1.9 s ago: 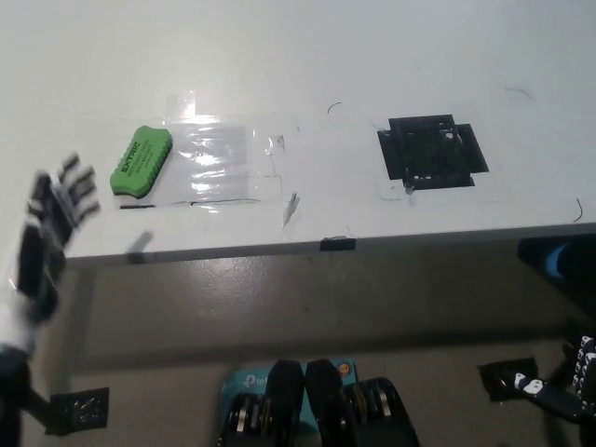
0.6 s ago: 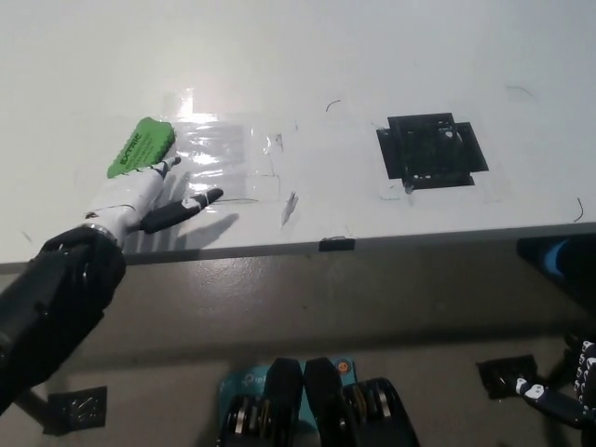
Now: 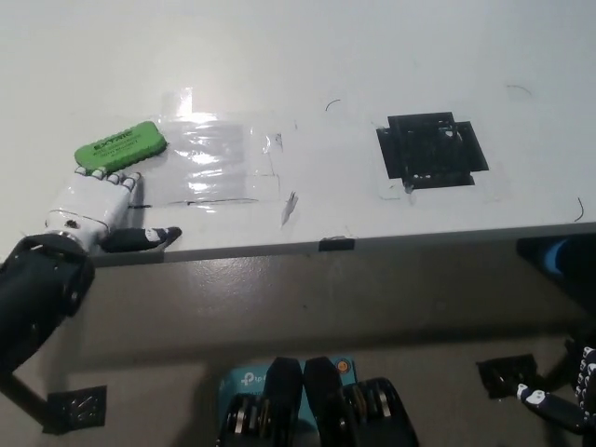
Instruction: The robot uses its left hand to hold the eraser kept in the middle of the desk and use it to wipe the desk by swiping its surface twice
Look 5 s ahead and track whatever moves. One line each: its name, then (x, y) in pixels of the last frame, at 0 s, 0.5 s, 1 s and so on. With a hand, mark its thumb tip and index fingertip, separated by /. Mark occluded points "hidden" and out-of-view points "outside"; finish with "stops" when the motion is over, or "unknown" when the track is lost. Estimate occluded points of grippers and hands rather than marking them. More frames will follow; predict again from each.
green eraser: (121, 147) (121, 147) (121, 147) (121, 147) (121, 147) (121, 148) (126, 147) (141, 146) (191, 145) (259, 146) (341, 155)
left hand: (181, 232)/(139, 176) (197, 181)/(179, 95) (147, 168)/(131, 82) (134, 183)/(116, 104) (171, 197)/(155, 120) (164, 223)/(138, 156) (174, 210)/(140, 154) (191, 184)/(152, 144) (244, 187)/(205, 146) (317, 200)/(277, 153) (404, 217)/(360, 165)
right hand: (508, 386)/(571, 345) (515, 386)/(580, 350) (520, 390)/(584, 370) (522, 390)/(585, 379) (523, 386)/(588, 377) (522, 385)/(586, 377) (522, 385)/(588, 376) (521, 385)/(590, 377) (523, 380)/(592, 370) (524, 367)/(593, 350) (521, 351)/(591, 332)

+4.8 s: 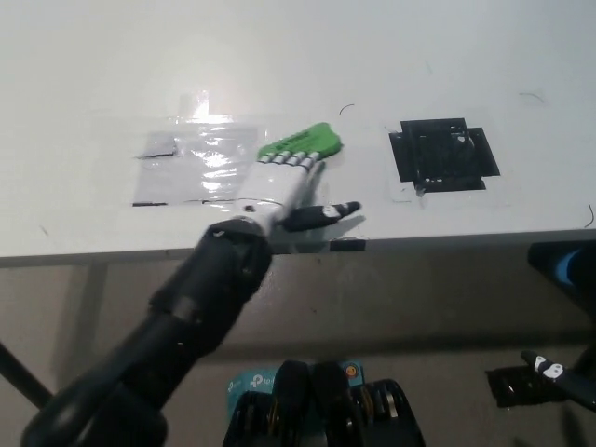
green eraser: (299, 147) (404, 168) (419, 171) (409, 169) (295, 142) (214, 142) (149, 153) (127, 157) (125, 165) (139, 171) (139, 171)
left hand: (360, 205)/(318, 156) (470, 235)/(425, 179) (487, 243)/(441, 185) (476, 237)/(429, 181) (363, 187)/(315, 148) (282, 169)/(229, 140) (205, 151)/(160, 155) (169, 144)/(122, 140) (149, 149)/(109, 146) (134, 130)/(116, 124) (134, 200)/(132, 180)
right hand: (522, 355)/(592, 333) (519, 346)/(589, 330) (533, 340)/(594, 327) (535, 338)/(594, 326) (538, 348)/(594, 333) (547, 356)/(594, 341) (558, 368)/(594, 354) (562, 371)/(594, 358) (565, 374)/(594, 361) (567, 378)/(594, 364) (563, 370)/(594, 358)

